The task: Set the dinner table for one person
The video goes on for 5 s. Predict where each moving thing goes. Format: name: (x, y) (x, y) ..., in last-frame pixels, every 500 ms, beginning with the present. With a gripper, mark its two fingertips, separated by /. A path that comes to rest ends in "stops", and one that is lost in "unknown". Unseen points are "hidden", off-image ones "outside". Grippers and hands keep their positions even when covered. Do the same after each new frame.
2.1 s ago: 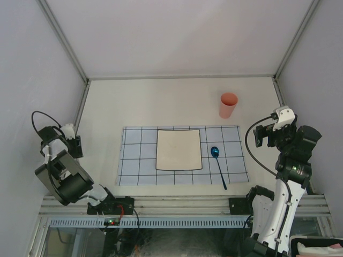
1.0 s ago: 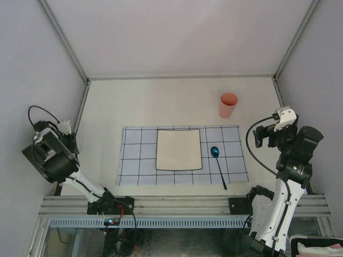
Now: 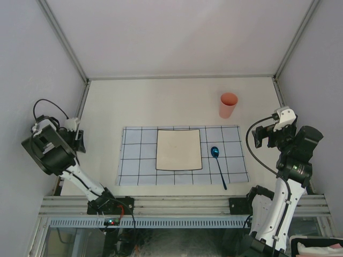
silver table knife: (76, 150) (79, 150) (83, 149) (86, 149) (87, 151) (86, 151) (85, 151) (85, 152) (88, 150) (90, 147) (91, 148)
robot's left gripper: (75, 151)/(86, 152) (75, 151)/(88, 151) (81, 150)/(94, 149) (88, 148)/(101, 147) (79, 153)/(95, 155) (83, 153)/(89, 155) (86, 154)/(86, 154) (86, 154)/(86, 154) (89, 153)/(89, 153) (90, 149)/(90, 149) (92, 146)/(92, 146)

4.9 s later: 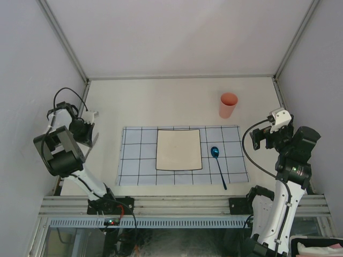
silver table knife: (91, 148) (91, 148) (91, 148) (91, 148) (90, 148) (90, 148) (92, 147) (98, 146) (102, 146) (107, 142) (114, 140)
robot's left gripper: (92, 146)/(92, 146) (85, 146)/(94, 148) (84, 149)/(93, 151) (85, 152)/(93, 154) (86, 153)/(90, 154) (89, 153)/(89, 153) (90, 153)/(90, 153) (97, 151)/(97, 151) (102, 151)/(102, 151) (106, 147)/(106, 147) (113, 145)/(113, 145)

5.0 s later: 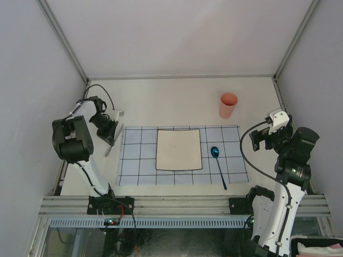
silver table knife: (114, 140) (122, 139) (128, 140) (132, 141) (134, 142) (136, 143) (138, 146) (140, 149) (142, 150) stops
robot's left gripper: (113, 145)/(113, 145) (121, 144)/(121, 144) (129, 144)/(129, 144) (131, 145)/(131, 145) (135, 148)/(135, 148) (137, 148)/(137, 148) (138, 150)/(138, 150) (141, 153)/(141, 153) (143, 154)/(143, 154) (140, 154)/(142, 154) (131, 143)/(133, 144)

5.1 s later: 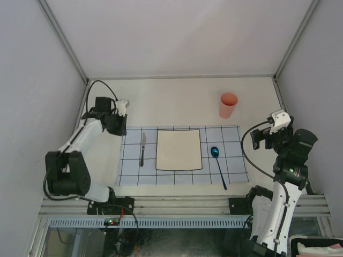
robot's left gripper: (124, 133)/(126, 134) (103, 125)/(105, 125) (100, 126)/(103, 126) (98, 126)/(99, 126) (97, 126)/(98, 126) (95, 127)/(96, 127) stops
robot's right gripper: (251, 132)/(273, 124) (221, 149)/(234, 134) (216, 159)/(225, 144) (212, 165)/(222, 150) (212, 173)/(220, 157) (212, 171)/(221, 157) (214, 166)/(220, 159) (216, 162)/(218, 160) (217, 161)/(218, 159) (214, 162)/(217, 157) (214, 166)/(218, 160)

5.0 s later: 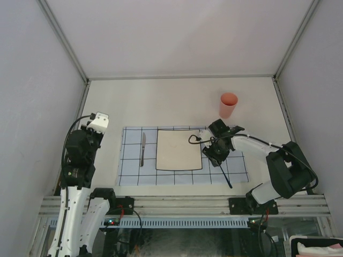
blue metallic spoon: (220, 165) (220, 165) (222, 164) (217, 163) (213, 156) (214, 151) (215, 150) (216, 147) stops
robot's right gripper: (214, 165)/(218, 160) (215, 165)/(218, 160) (217, 161)/(218, 161) (211, 164)/(212, 164) (209, 152)/(209, 152) (211, 148)/(212, 148) (213, 145)/(214, 145) (217, 143)/(217, 143) (217, 143)/(217, 143) (216, 143)/(217, 143) (208, 141)/(220, 141)

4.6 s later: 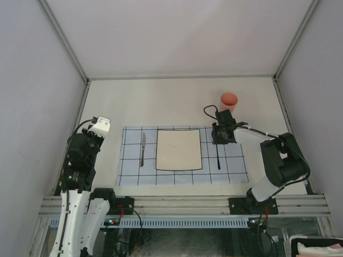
pink plastic cup: (228, 105) (228, 105) (228, 105) (228, 105) (228, 105) (228, 105) (229, 105) (232, 112) (235, 127) (234, 130) (232, 129)
robot's right gripper: (214, 142)/(218, 142) (208, 140)/(223, 141) (214, 123)/(233, 117) (232, 107)/(248, 95) (222, 117)/(232, 104) (223, 119)/(232, 106) (228, 111)/(228, 111) (230, 113)/(231, 113) (232, 135)/(233, 134) (231, 134)/(231, 134) (228, 134)/(228, 133)

